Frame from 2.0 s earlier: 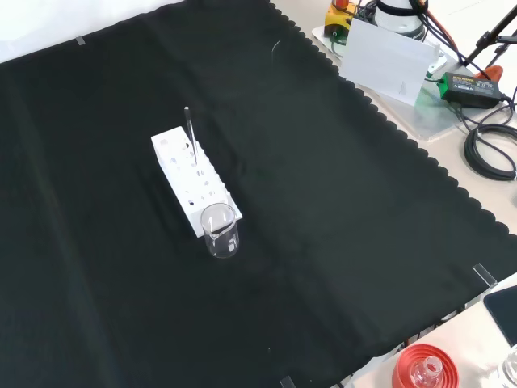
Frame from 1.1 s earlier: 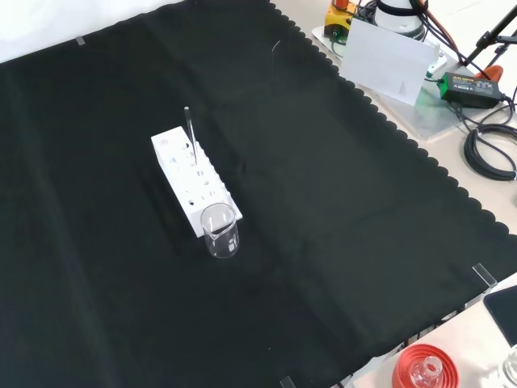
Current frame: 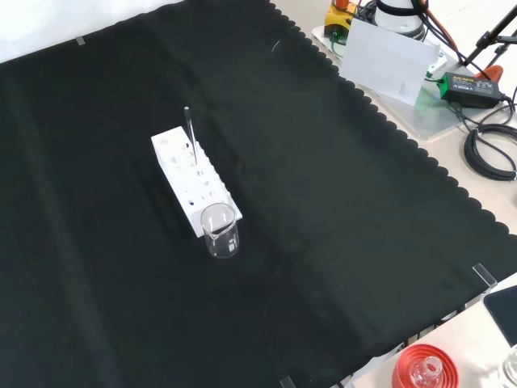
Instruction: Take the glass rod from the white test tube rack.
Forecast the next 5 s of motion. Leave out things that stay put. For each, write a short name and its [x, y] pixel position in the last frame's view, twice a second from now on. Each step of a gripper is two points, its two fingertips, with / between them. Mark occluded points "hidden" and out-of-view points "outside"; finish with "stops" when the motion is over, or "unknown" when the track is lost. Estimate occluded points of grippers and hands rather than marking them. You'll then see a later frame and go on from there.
robot gripper: outside outside outside outside outside [146, 12]/[207, 13] [145, 33]/[207, 30] [146, 51]/[205, 45] [146, 71]/[202, 62] [148, 92]/[202, 79] [156, 104]/[209, 88]

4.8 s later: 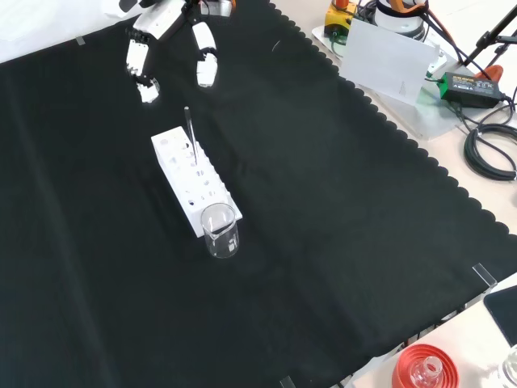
glass rod: [194, 152] [194, 152] [194, 152] [196, 150] [198, 149] [198, 149] [198, 149] [198, 147] [195, 132] [190, 117] [193, 104]
robot gripper: [152, 100]/[205, 85] [163, 111]/[215, 94] [177, 118]/[228, 99] [181, 121]/[229, 104] [184, 124]/[229, 108] [187, 126]/[221, 115] [191, 128]/[211, 121] [193, 127]/[203, 123] [190, 110]/[200, 107] [187, 94]/[197, 92] [191, 79]/[203, 78]

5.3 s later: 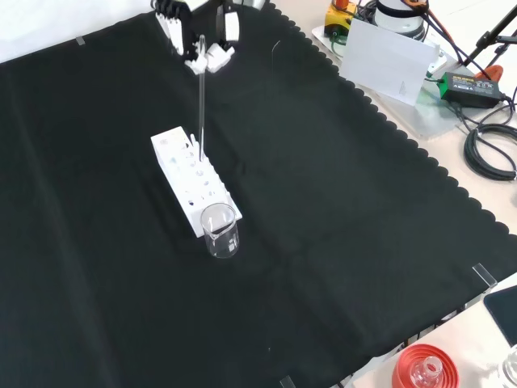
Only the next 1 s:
glass rod: [202, 99] [215, 95] [217, 96]
robot gripper: [199, 72]/[210, 70] [213, 67]/[225, 65] [216, 69]/[227, 67]

